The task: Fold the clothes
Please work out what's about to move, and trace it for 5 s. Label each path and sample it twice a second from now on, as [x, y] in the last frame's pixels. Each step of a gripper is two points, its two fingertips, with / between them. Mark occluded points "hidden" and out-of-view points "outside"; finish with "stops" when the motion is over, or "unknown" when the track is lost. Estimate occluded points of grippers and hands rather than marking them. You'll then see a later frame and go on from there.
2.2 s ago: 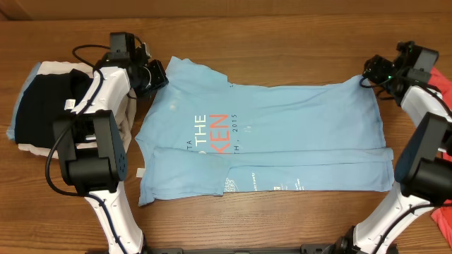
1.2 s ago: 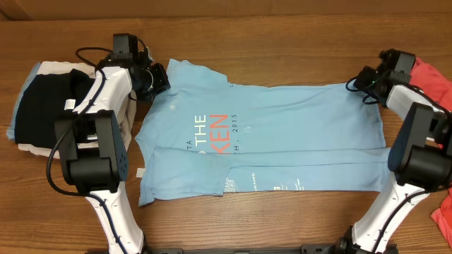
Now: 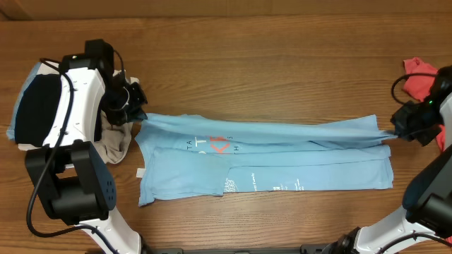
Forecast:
light blue printed t-shirt: [261, 157] [263, 161] [263, 163] [263, 164] [263, 164] [263, 164] [260, 162] [259, 162] [259, 162] [257, 143] [257, 136]
robot's left gripper: [145, 118]/[145, 118] [152, 136]/[152, 136] [145, 149]/[145, 149] [152, 168]/[154, 167] [147, 167]/[156, 164] [149, 161]/[159, 158] [152, 156]/[161, 153] [175, 157]/[177, 156] [179, 170]/[183, 169] [181, 131]/[187, 130] [165, 131]/[178, 126]
robot's right gripper: [398, 134]/[398, 134] [400, 140]/[400, 140] [400, 154]/[400, 154] [396, 167]/[397, 168] [393, 159]/[412, 174] [368, 155]/[395, 174] [368, 158]/[369, 158] [370, 152]/[371, 153] [370, 152]/[371, 153] [371, 148]/[372, 149] [374, 141]/[375, 141]

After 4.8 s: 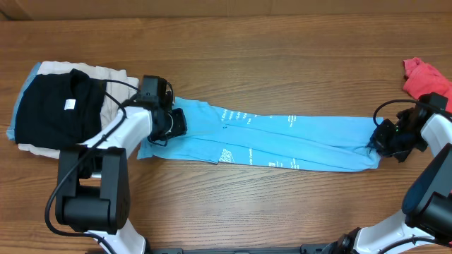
light blue printed t-shirt: [256, 138] [260, 134] [239, 133] [231, 133] stops
robot's left gripper: [176, 132]/[184, 129] [160, 122]/[174, 117] [161, 125]/[176, 119] [161, 125]/[178, 119] [160, 127]/[179, 120] [160, 128]/[179, 121] [160, 128]/[179, 122] [160, 128]/[179, 122] [152, 128]/[175, 123] [145, 129]/[169, 126] [158, 131]/[169, 130]
robot's right gripper: [371, 146]/[372, 147] [369, 123]/[370, 123] [295, 116]/[296, 116] [267, 123]/[274, 123] [269, 123]/[278, 123] [278, 135]/[288, 134] [277, 139]/[277, 139] [245, 155]/[254, 152] [260, 135]/[270, 132] [266, 128]/[277, 125] [301, 120]/[312, 121]

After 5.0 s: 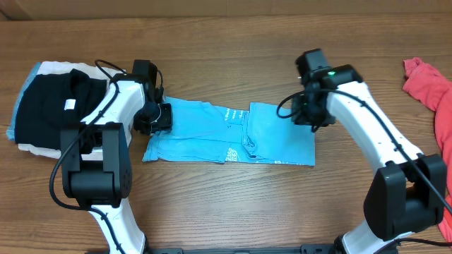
light blue printed t-shirt: [230, 133] [227, 132] [209, 126] [210, 124] [229, 128] [234, 131] stops
robot's left gripper: [158, 131]/[169, 130] [166, 131]/[167, 131] [141, 108]/[141, 108] [160, 97]/[160, 96] [214, 109]/[215, 109] [234, 109]/[235, 109] [242, 108]/[259, 110] [205, 93]/[220, 94] [192, 89]/[203, 89] [192, 106]/[204, 106] [192, 106]/[204, 106]
robot's right gripper: [301, 120]/[312, 121] [322, 121]/[333, 123] [332, 122]/[343, 125] [332, 122]/[343, 125] [333, 122]/[343, 126] [333, 123]/[343, 126] [333, 123]/[343, 126] [313, 118]/[323, 120] [247, 113]/[255, 113] [227, 127]/[234, 126] [269, 156]/[276, 156]

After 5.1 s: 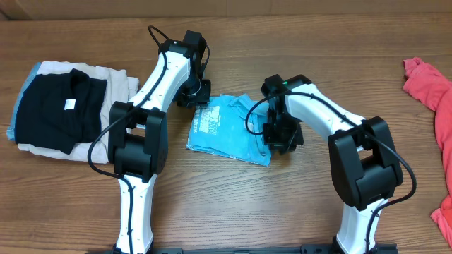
robot's left gripper: [192, 107]/[204, 107] [192, 108]/[204, 108] [192, 108]/[204, 108] [192, 108]/[204, 108] [192, 108]/[204, 108] [192, 108]/[204, 108] [192, 108]/[204, 108] [192, 108]/[204, 108] [192, 108]/[204, 108] [191, 109]/[204, 109] [189, 117]/[202, 117]
robot's right gripper: [273, 154]/[280, 154] [259, 110]/[266, 110] [237, 105]/[249, 102] [230, 103]/[239, 100] [236, 100]/[243, 98] [243, 107]/[243, 107] [286, 110]/[287, 110] [285, 107]/[290, 107] [248, 128]/[252, 127] [268, 156]/[272, 156] [280, 155]/[284, 155]

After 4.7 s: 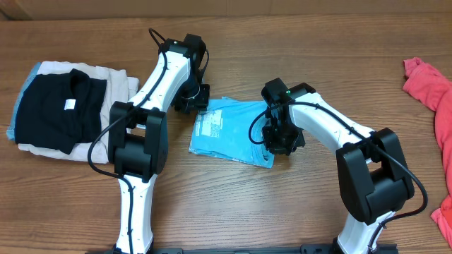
light blue printed t-shirt: [235, 131] [235, 134] [235, 134] [235, 134] [235, 134] [236, 134] [237, 134] [238, 133] [237, 137] [236, 142] [236, 146]
robot's left gripper: [190, 114]/[203, 114] [182, 129]/[195, 129] [181, 130]/[194, 129] [181, 129]/[195, 129] [181, 129]/[195, 128] [181, 128]/[195, 128] [181, 128]/[195, 128] [181, 129]/[194, 128] [200, 80]/[215, 81] [196, 120]/[211, 120] [190, 146]/[198, 147]
robot's right gripper: [275, 154]/[279, 153] [282, 145]/[287, 144] [265, 137]/[272, 136] [258, 140]/[265, 139] [259, 144]/[264, 144] [264, 151]/[264, 151] [280, 139]/[281, 139] [286, 151]/[291, 151] [269, 153]/[275, 153] [272, 158]/[281, 157] [278, 142]/[288, 141]

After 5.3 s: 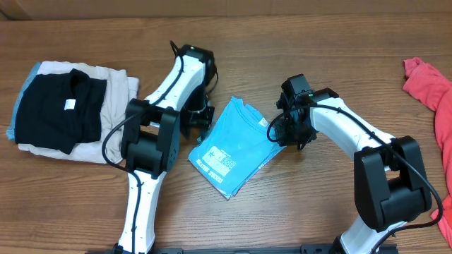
light blue printed t-shirt: [235, 147] [235, 147] [235, 147] [239, 152] [242, 155] [241, 153] [240, 152] [240, 153] [239, 154] [178, 122] [131, 101]
robot's left gripper: [187, 134]/[202, 135] [206, 99]/[231, 101] [224, 105]/[247, 110] [233, 124]/[253, 130] [238, 127]/[254, 135] [229, 107]/[250, 117] [226, 112]/[247, 119] [236, 124]/[252, 128] [242, 131]/[243, 132] [182, 99]/[183, 99] [119, 73]/[120, 73]
robot's right gripper: [279, 142]/[291, 140] [280, 142]/[291, 140] [280, 142]/[292, 141] [281, 143]/[293, 142] [281, 144]/[293, 143] [282, 144]/[294, 143] [282, 145]/[294, 143] [282, 145]/[294, 144] [286, 148]/[298, 147] [314, 121]/[327, 122] [316, 122]/[329, 124]

